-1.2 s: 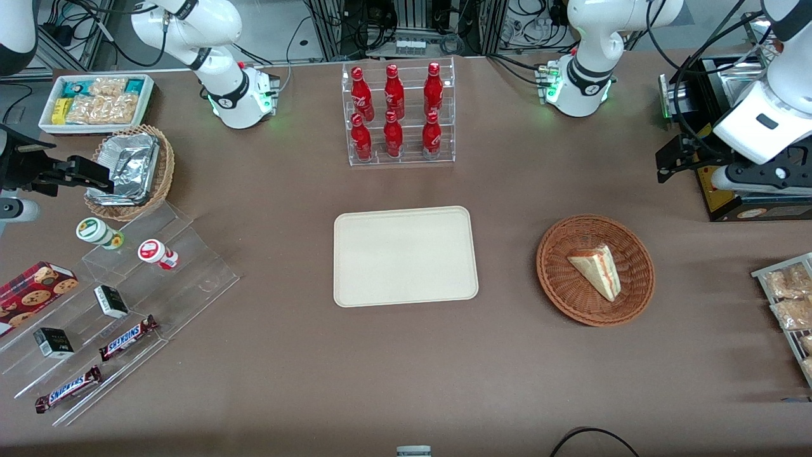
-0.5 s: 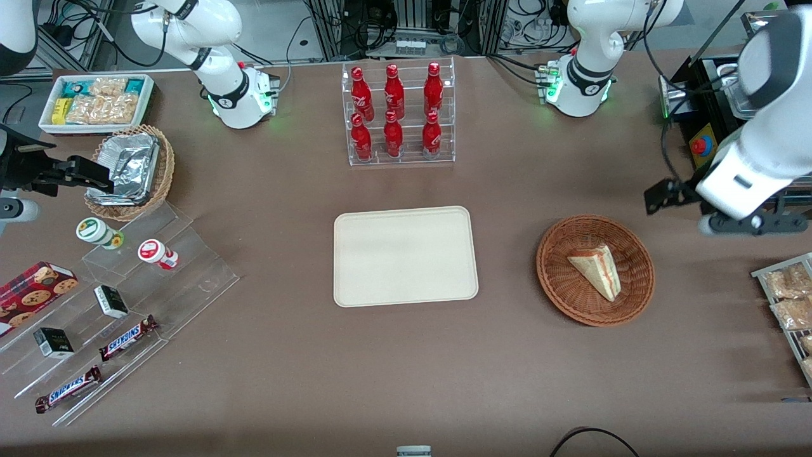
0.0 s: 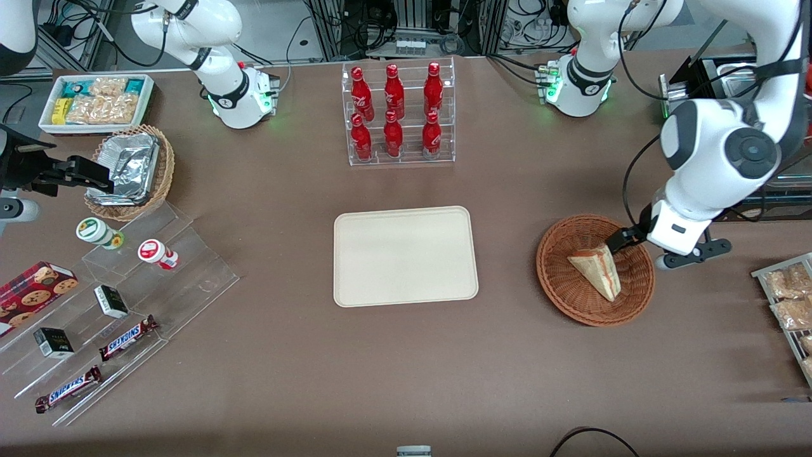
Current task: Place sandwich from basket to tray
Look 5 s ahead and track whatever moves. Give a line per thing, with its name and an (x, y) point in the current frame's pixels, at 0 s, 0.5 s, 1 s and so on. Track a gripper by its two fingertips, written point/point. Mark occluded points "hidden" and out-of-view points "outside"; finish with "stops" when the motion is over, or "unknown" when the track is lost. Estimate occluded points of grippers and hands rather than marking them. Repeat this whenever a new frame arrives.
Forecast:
triangular sandwich: (599, 270) (599, 270) (600, 270) (598, 268) (567, 258) (472, 255) (426, 254) (403, 254) stops
gripper: (612, 251)/(649, 240) (595, 260)/(624, 246) (588, 266)/(604, 258) (601, 258)/(611, 253) (559, 237)/(568, 235) (463, 231)/(471, 230) (407, 237)/(415, 237) (399, 239)/(406, 239) (394, 241)/(414, 241) (379, 241)/(415, 241) (423, 230)/(464, 221)

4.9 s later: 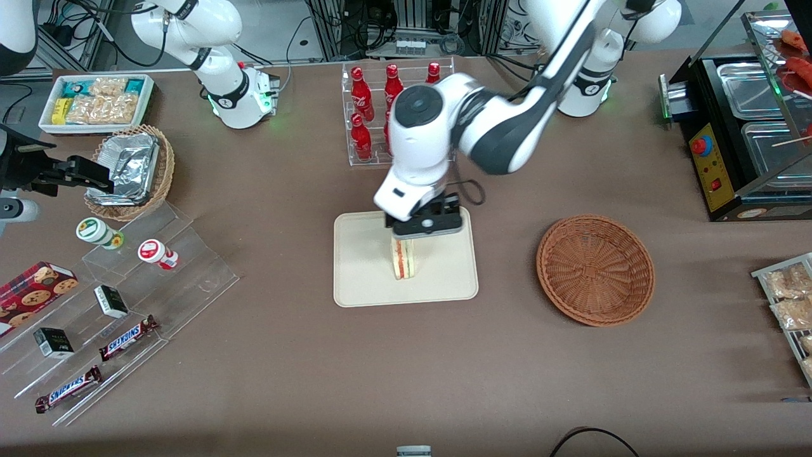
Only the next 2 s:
gripper: (404, 232)/(445, 226) (500, 218)/(545, 205) (603, 202)/(654, 194) (667, 181)/(720, 180) (668, 170)/(721, 170)

